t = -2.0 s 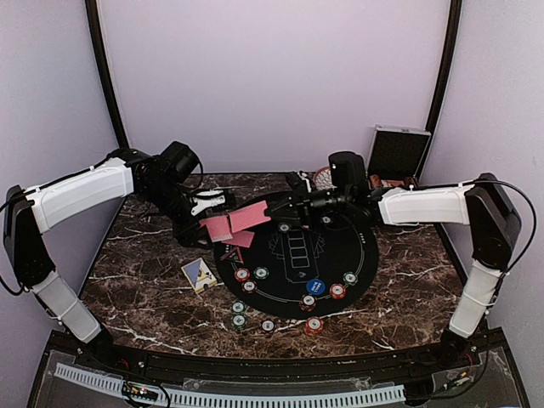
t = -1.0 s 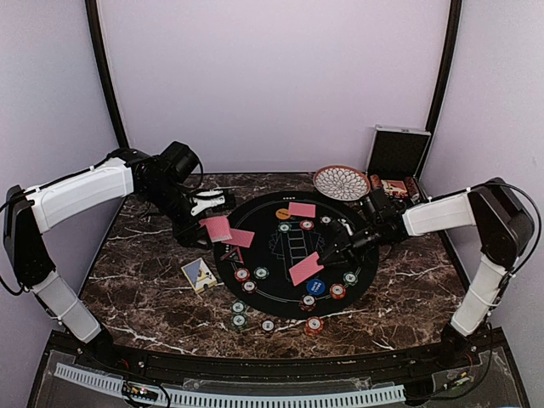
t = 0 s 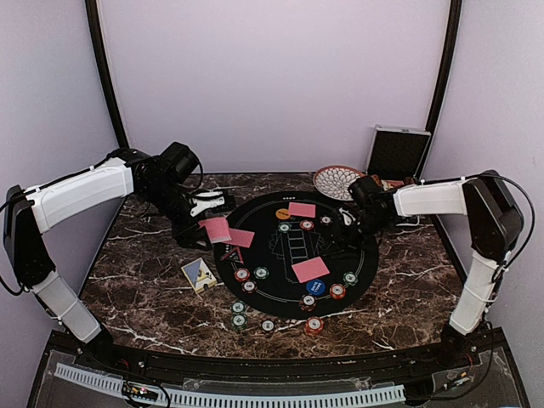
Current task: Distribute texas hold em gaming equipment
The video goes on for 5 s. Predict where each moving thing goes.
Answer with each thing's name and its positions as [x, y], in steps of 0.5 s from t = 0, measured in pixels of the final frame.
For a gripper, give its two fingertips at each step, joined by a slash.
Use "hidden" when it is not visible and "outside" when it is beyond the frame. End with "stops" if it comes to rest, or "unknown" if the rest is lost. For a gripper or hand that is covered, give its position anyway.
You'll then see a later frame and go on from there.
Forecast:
red-backed playing card: [215, 228] [216, 229] [217, 229] [218, 229] [218, 229] [219, 229] [220, 228] [221, 225] [225, 222] [246, 213] [247, 216]
robot's right gripper: [323, 253]/[331, 256] [276, 240]/[292, 248] [232, 217]/[244, 232] [215, 224]/[227, 240] [213, 230]/[224, 244] [226, 228]/[235, 239] [229, 227]/[234, 235] [232, 224]/[233, 226] [234, 226]/[234, 226] [259, 213]/[259, 213] [260, 213]/[260, 213]

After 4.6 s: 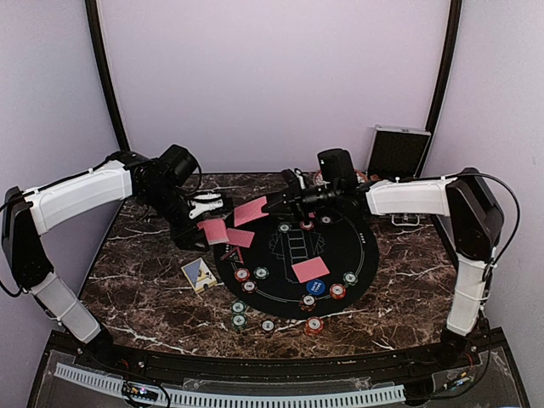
red-backed playing card: [251, 211] [247, 217] [246, 227] [247, 234] stops
robot's right gripper: [263, 211]/[263, 211] [258, 216]/[258, 216] [254, 226]/[254, 226] [255, 233]/[263, 239] [252, 216]/[266, 225] [232, 215]/[245, 229] [216, 216]/[228, 232] [204, 224]/[216, 240] [209, 226]/[218, 238] [219, 222]/[225, 230] [219, 219]/[228, 232]

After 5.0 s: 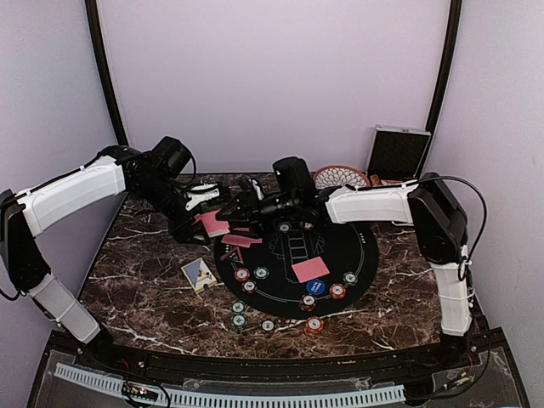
red-backed playing card: [212, 222] [213, 224] [215, 223] [216, 223] [217, 223] [217, 221] [233, 214] [276, 192] [300, 191] [302, 205] [304, 214]
robot's right gripper: [217, 218]/[227, 232] [207, 226]/[216, 238] [223, 222]/[231, 231] [228, 218]/[232, 224] [231, 220]/[233, 223] [231, 220]/[231, 221] [244, 220]/[244, 220] [288, 192]/[288, 192] [310, 195]/[310, 195] [312, 205]/[314, 207] [312, 198]/[324, 208]

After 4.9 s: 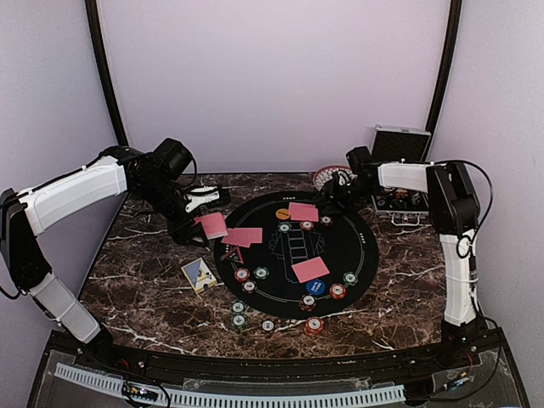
red-backed playing card: [212, 224] [212, 220] [212, 220] [213, 220] [213, 220] [214, 220] [216, 222] [219, 221] [221, 220] [227, 215] [261, 216]
robot's right gripper: [313, 203]/[324, 211] [274, 197]/[289, 208] [244, 211]/[257, 225] [219, 214]/[232, 228] [215, 219]/[228, 233] [208, 223]/[220, 237] [218, 222]/[227, 233] [223, 221]/[230, 229] [227, 221]/[229, 224] [232, 216]/[232, 216] [267, 213]/[267, 213]

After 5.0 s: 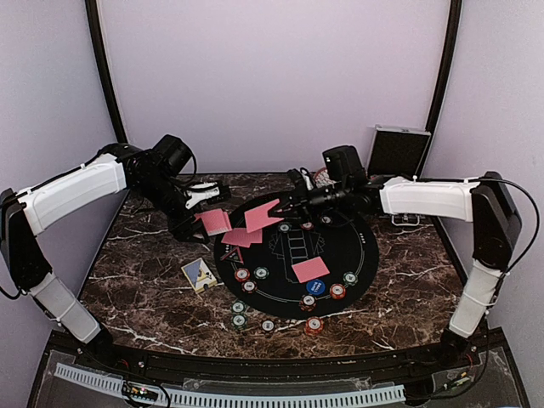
red-backed playing card: [264, 216] [285, 240] [306, 265] [310, 271] stops
robot's right gripper: [270, 214]/[270, 215] [310, 256]/[310, 256] [314, 262]/[325, 265] [313, 242]/[334, 248] [259, 212]/[276, 227] [223, 216]/[237, 234] [218, 218]/[232, 237] [213, 216]/[226, 236] [208, 220]/[221, 240] [210, 223]/[221, 239] [225, 221]/[234, 233]

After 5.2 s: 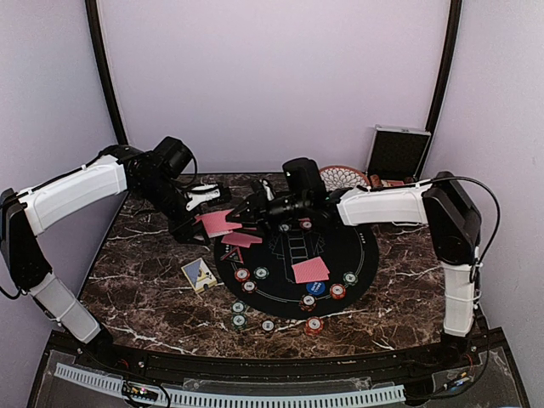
red-backed playing card: [221, 221] [221, 219] [226, 218] [281, 201] [316, 205] [307, 219] [301, 232] [295, 244] stops
robot's right gripper: [228, 219]/[235, 229] [231, 216]/[233, 220] [239, 216]/[239, 217] [294, 196]/[294, 196] [326, 202]/[326, 202] [320, 220]/[320, 220] [293, 238]/[295, 237] [277, 249]/[290, 241] [286, 235]/[302, 233] [291, 255]/[305, 254] [291, 258]/[302, 257]

